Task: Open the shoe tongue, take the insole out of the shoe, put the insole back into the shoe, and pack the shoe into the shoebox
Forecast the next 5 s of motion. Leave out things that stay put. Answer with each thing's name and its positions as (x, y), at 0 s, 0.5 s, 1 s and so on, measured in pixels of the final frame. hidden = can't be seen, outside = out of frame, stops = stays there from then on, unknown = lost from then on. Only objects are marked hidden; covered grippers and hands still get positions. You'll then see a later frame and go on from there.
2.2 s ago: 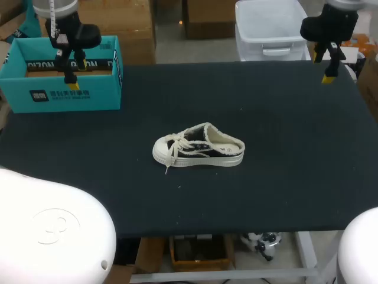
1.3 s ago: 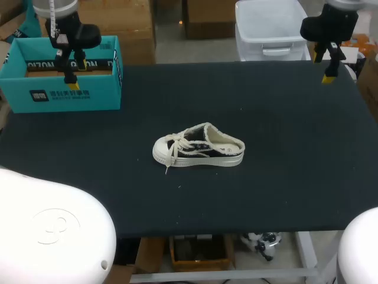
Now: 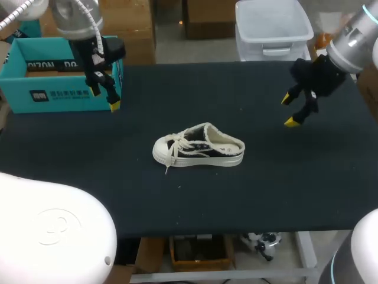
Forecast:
robot's left gripper: (106, 97) (107, 99) (128, 112) (140, 117) (144, 122) (146, 125) (147, 127) (147, 128) (148, 128) (149, 129) (158, 128)
robot's right gripper: (289, 110) (289, 113) (274, 123) (261, 136) (247, 142) (243, 147) (240, 150) (235, 151) stops

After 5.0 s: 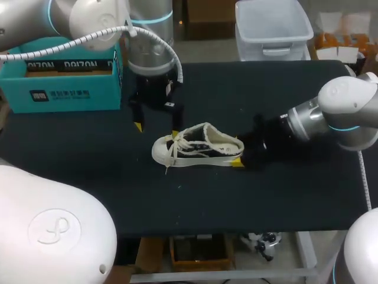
robot's left gripper: (158, 128) (181, 125) (197, 128) (198, 133) (196, 134) (182, 130) (165, 132) (160, 134) (169, 116) (186, 109) (194, 108)

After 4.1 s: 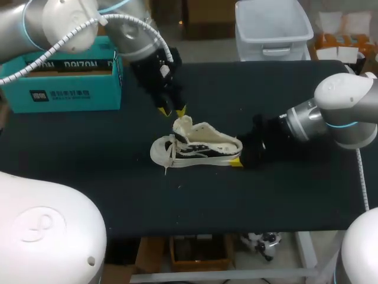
robot's left gripper: (173, 111) (188, 108) (196, 114) (198, 128) (201, 139) (202, 147) (201, 154) (201, 156) (201, 156) (201, 154) (201, 152)

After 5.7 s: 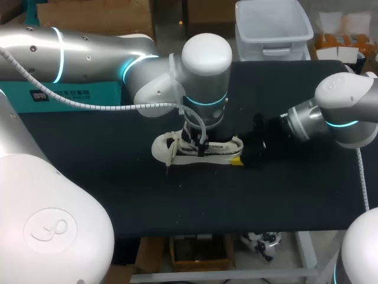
white and blue insole: (201, 147) (201, 146) (202, 145) (204, 143) (206, 140) (208, 139) (211, 137) (216, 132) (220, 125) (221, 120) (212, 116)
robot's left gripper: (203, 146) (205, 143) (205, 142) (212, 134) (213, 134) (209, 130) (211, 126) (216, 123) (219, 115) (219, 111) (215, 107)
robot's right gripper: (234, 152) (235, 152) (235, 152) (235, 152) (235, 153) (235, 153) (235, 153) (235, 153) (234, 153) (240, 152) (259, 145)

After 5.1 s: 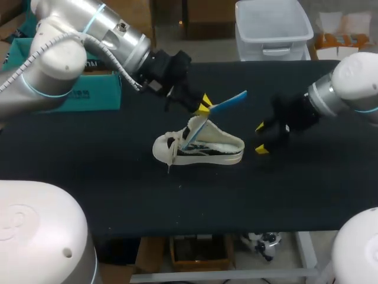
black and white canvas shoe: (198, 144) (198, 144) (198, 144) (198, 144) (198, 144) (198, 144) (199, 143) (204, 140) (206, 141) (205, 146) (205, 150)
white and blue insole: (210, 115) (177, 118) (147, 128) (128, 137) (119, 144) (119, 145) (121, 143) (130, 137) (143, 126) (154, 119) (160, 118)
robot's left gripper: (208, 106) (172, 110) (140, 121) (118, 133) (111, 138) (111, 138) (113, 137) (122, 132) (134, 118) (149, 108) (155, 108)
robot's right gripper: (260, 140) (252, 115) (232, 109) (216, 119) (207, 123) (206, 126) (207, 126) (212, 124) (216, 125) (214, 134) (218, 142)

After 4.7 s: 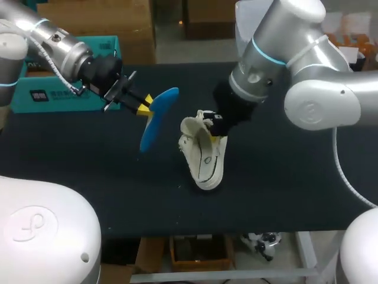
white and blue insole: (157, 117) (162, 119) (160, 119) (157, 121) (162, 127) (165, 129) (166, 131) (168, 132) (175, 135) (181, 139) (181, 140)
robot's left gripper: (151, 107) (157, 108) (154, 107) (152, 110) (155, 115) (165, 116) (166, 113) (162, 117) (170, 123) (178, 126) (178, 127)
robot's right gripper: (216, 137) (220, 143) (220, 138) (221, 137) (231, 138) (242, 134) (242, 134) (241, 132) (243, 139) (243, 152) (240, 146)

